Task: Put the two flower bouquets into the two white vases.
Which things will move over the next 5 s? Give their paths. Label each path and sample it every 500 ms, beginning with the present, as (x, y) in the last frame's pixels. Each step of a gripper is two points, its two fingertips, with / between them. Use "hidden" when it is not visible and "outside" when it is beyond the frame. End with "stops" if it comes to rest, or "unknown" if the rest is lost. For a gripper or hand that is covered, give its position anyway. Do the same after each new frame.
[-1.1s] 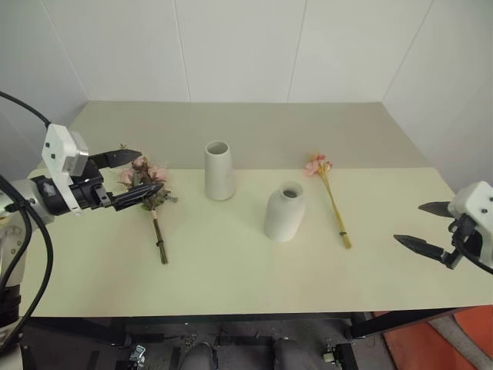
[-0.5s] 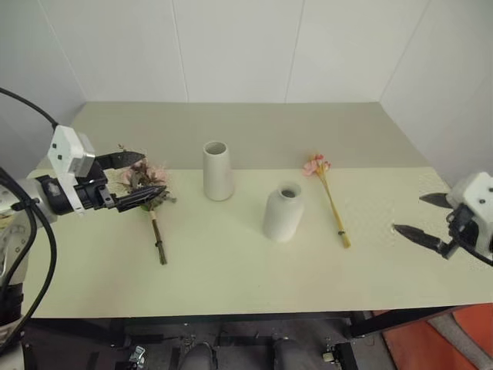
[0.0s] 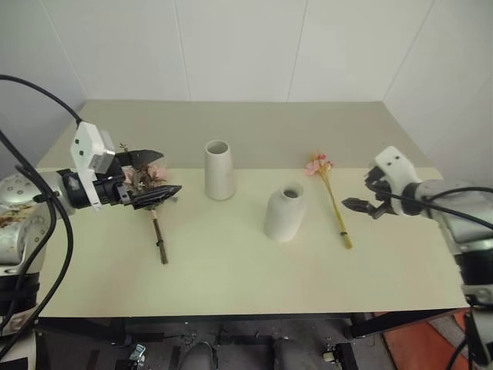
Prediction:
wheat bouquet with pink flowers: (328, 194) (328, 194) (330, 185) (355, 65) (325, 73) (310, 76) (302, 128) (303, 136) (305, 136) (308, 137) (310, 137)
pink rose bouquet with greenery: (149, 196) (149, 196) (149, 196) (149, 196) (149, 196) (149, 196) (149, 196) (149, 196) (142, 156) (130, 91) (146, 35)
left gripper: (164, 155)/(183, 187) (168, 158)/(186, 190) (167, 162)/(185, 193) (170, 160)/(187, 191) (170, 158)/(187, 190) (164, 158)/(183, 190) (158, 166)/(173, 181) (158, 195)/(169, 199) (155, 175)/(164, 178) (147, 117)/(154, 117) (162, 47)/(168, 45)
right gripper: (365, 180)/(341, 202) (327, 177)/(318, 203) (327, 170)/(326, 192) (354, 97)/(347, 98) (319, 96)/(313, 96) (302, 110)/(295, 110) (321, 153)/(305, 167) (344, 178)/(326, 202) (354, 180)/(334, 205) (359, 180)/(337, 205) (358, 187)/(335, 210)

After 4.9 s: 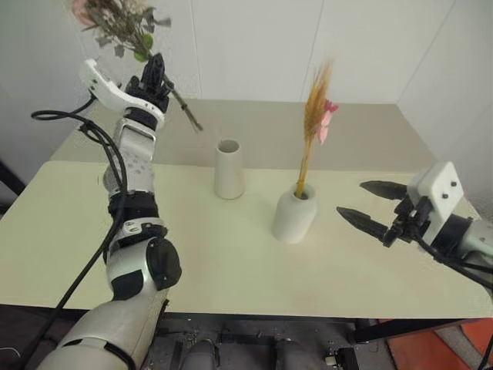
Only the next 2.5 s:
pink rose bouquet with greenery: (137, 40) (168, 43) (196, 52) (210, 71) (193, 104) (198, 101)
left gripper: (153, 55)/(160, 54) (183, 62)/(189, 61) (210, 82)/(216, 81) (213, 109)/(242, 116) (189, 139)/(209, 156) (167, 159)/(184, 185)
right gripper: (360, 185)/(336, 207) (362, 187)/(338, 209) (367, 187)/(341, 208) (367, 189)/(341, 210) (367, 187)/(342, 207) (380, 195)/(356, 217)

